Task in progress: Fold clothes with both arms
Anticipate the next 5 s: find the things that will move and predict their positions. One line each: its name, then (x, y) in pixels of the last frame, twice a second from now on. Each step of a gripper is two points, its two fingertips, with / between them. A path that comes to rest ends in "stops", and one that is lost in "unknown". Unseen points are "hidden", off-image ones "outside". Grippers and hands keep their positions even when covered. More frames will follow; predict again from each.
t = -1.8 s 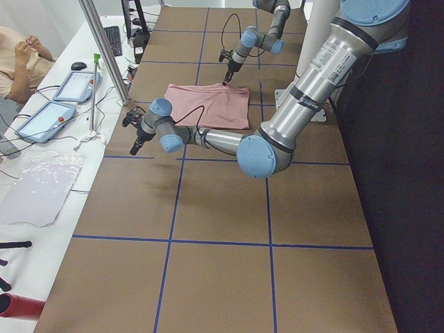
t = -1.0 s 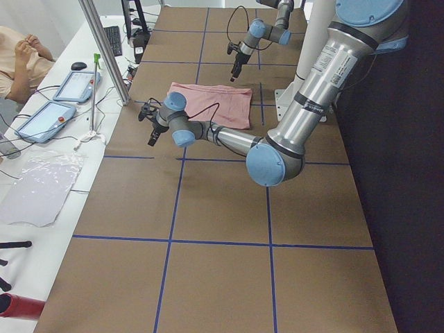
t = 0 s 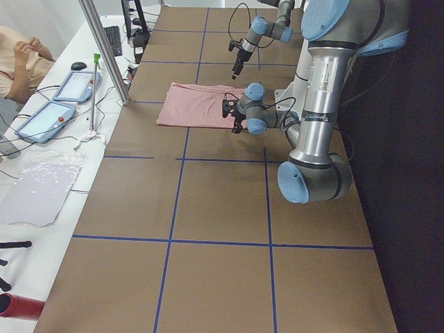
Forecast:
robot's left gripper: (233, 132)/(232, 117) (242, 131)/(242, 122) (246, 130)/(245, 123) (248, 128)/(247, 122) (248, 126)/(248, 125) stops
robot's right gripper: (233, 79)/(233, 72) (233, 79)/(233, 72) (233, 80)/(233, 72) (233, 80)/(233, 72) (234, 80)/(234, 73) (238, 85)/(240, 78) (241, 92)/(245, 86) (240, 94)/(244, 89) (240, 99)/(244, 94) stops

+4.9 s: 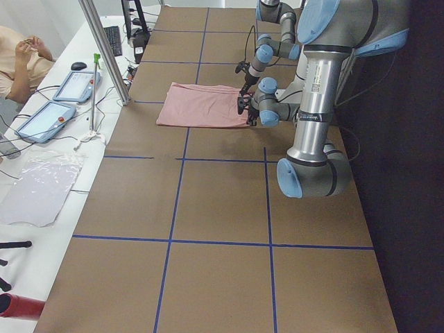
pink garment: (206, 106) (206, 106) (206, 106) (206, 106) (207, 106) (214, 103) (219, 101) (220, 102) (218, 104) (213, 105) (212, 104)
robot's left gripper: (248, 123)/(248, 123) (248, 123)/(248, 123) (248, 123)/(248, 123) (248, 123)/(248, 123) (248, 120)/(248, 120) (256, 100)/(256, 100) (261, 84)/(261, 84) (257, 91)/(257, 91) (238, 97)/(238, 96) (201, 107)/(202, 106) (169, 127)/(173, 117)
robot's right gripper: (240, 98)/(244, 92) (241, 98)/(245, 93) (242, 98)/(245, 94) (244, 96)/(244, 96) (243, 95)/(244, 95) (247, 79)/(247, 79) (253, 66)/(253, 66) (250, 70)/(250, 70) (230, 75)/(230, 75) (206, 83)/(206, 82) (183, 86)/(185, 79)

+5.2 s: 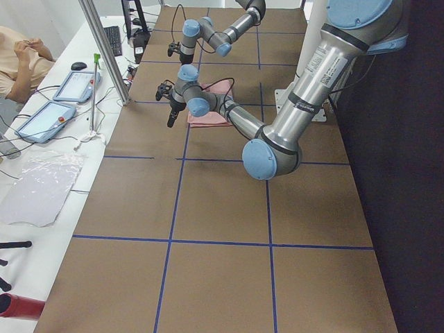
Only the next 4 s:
robot's left gripper: (170, 127)/(175, 114) (175, 129)/(183, 116) (169, 157)/(182, 143) (165, 204)/(175, 185) (172, 250)/(178, 224) (178, 260)/(184, 232) (180, 262)/(186, 235) (182, 266)/(188, 239) (182, 267)/(188, 240)
robot's right gripper: (181, 82)/(184, 73) (189, 55)/(190, 46) (203, 33)/(201, 25) (213, 20)/(213, 13) (224, 12)/(225, 6) (228, 12)/(229, 6) stops

